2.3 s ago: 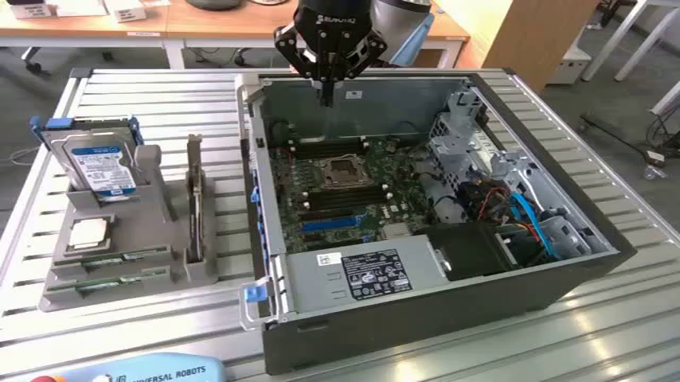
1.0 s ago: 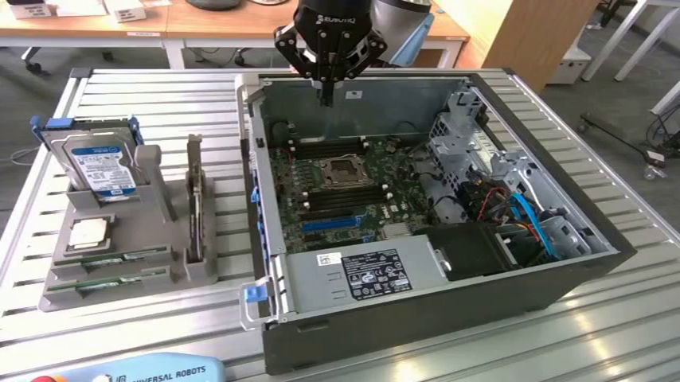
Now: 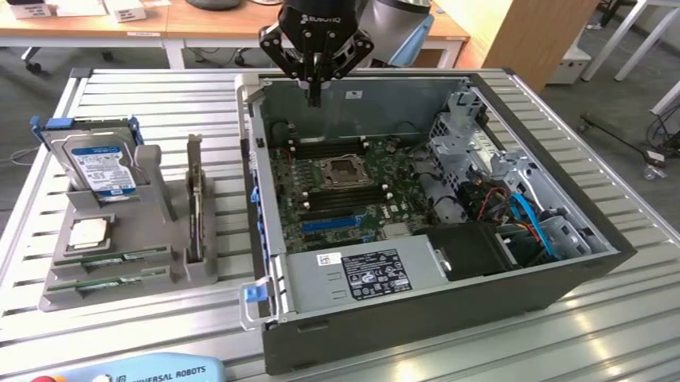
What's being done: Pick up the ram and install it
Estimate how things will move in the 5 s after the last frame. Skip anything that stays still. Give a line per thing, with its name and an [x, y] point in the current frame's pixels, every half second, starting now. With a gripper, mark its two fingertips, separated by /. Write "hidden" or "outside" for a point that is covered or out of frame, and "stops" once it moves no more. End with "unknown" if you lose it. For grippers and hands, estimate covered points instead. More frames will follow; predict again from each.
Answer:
gripper: [313, 102]/[313, 102] [304, 102]/[303, 102] [292, 103]/[292, 103] [280, 103]/[279, 103] [267, 103]/[267, 103] [254, 102]/[254, 102] [242, 102]/[242, 102] [230, 102]/[230, 102] [217, 102]/[217, 102] [203, 103]/[203, 103] [190, 103]/[190, 103]

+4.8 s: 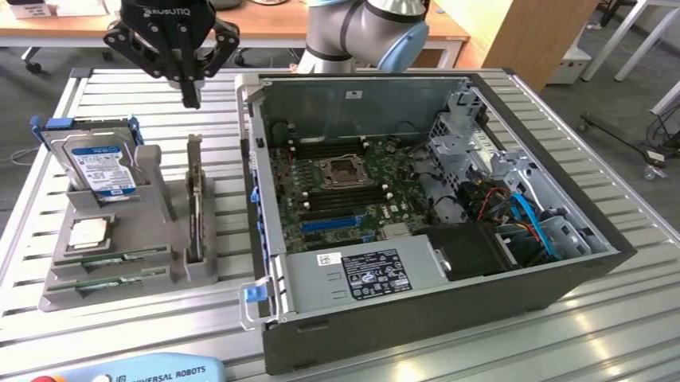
gripper: [195, 103]/[195, 103] [183, 103]/[183, 103] [170, 103]/[170, 103] [157, 103]/[157, 103] [144, 103]/[144, 103] [132, 103]/[131, 103] [120, 103]/[119, 103] [108, 104]/[107, 104] [97, 104]/[96, 104] [88, 104]/[88, 104] [88, 104]/[88, 104]

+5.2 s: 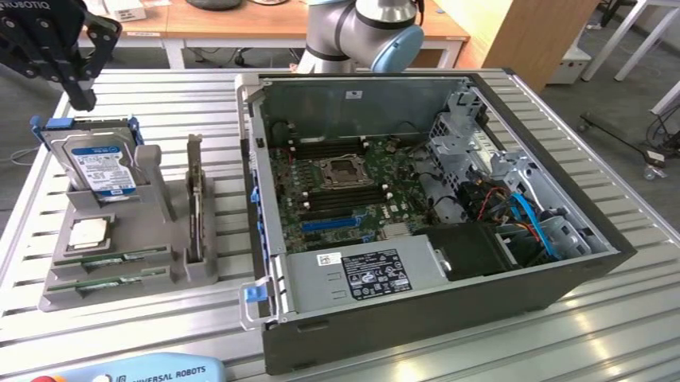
gripper: [88, 104]/[88, 104] [87, 109]/[86, 109] [85, 114]/[85, 114] [84, 118]/[83, 118] [82, 122]/[82, 122] [81, 126]/[80, 126] [79, 131]/[79, 131] stops

